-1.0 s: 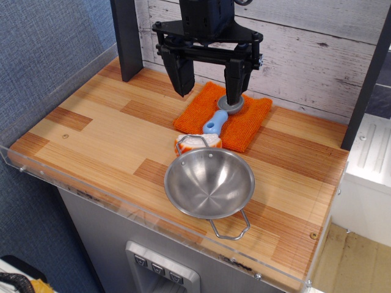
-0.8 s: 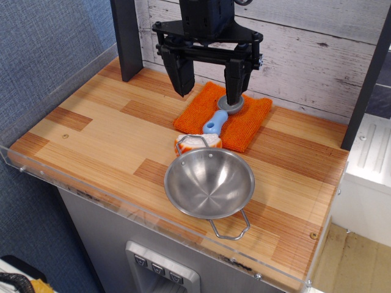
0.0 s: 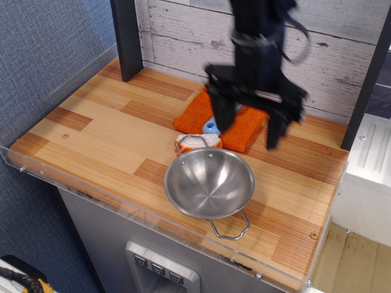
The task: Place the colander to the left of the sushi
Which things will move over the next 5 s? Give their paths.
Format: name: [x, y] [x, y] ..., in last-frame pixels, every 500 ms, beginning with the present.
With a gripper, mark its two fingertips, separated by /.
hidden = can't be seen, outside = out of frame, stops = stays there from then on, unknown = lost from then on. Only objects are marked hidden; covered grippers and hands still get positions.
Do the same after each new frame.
steel colander with two handles: [210, 184] [210, 184] [209, 181] [209, 181] [209, 181] [218, 183] [215, 176] [225, 174] [203, 150] [163, 138] [130, 120]
black robot gripper: [223, 131]/[271, 148] [246, 178]/[294, 201] [219, 198]/[266, 220] [208, 188]/[255, 206] [218, 203]/[265, 223] [237, 207]/[263, 218] [243, 195]/[255, 201] [248, 178]/[260, 185] [222, 146]/[234, 152] [178, 129]/[190, 134] [143, 109]/[153, 112]

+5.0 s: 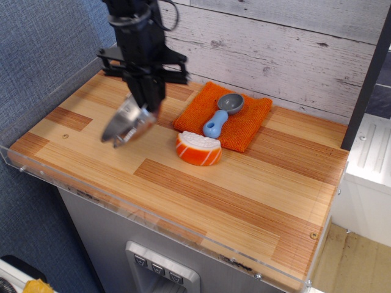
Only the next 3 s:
steel colander with two handles: [130, 120] [94, 106] [106, 106] [126, 107] [155, 120] [129, 134] [130, 133]
orange and white salmon sushi: [199, 148] [199, 148] [199, 148] [200, 150] [210, 158] [218, 168] [218, 168]
black robot gripper: [143, 109]/[153, 112] [105, 95]/[115, 98] [128, 111]/[138, 115] [149, 118]/[160, 122] [171, 143]/[185, 145] [141, 139]/[181, 146] [123, 120]/[163, 121]

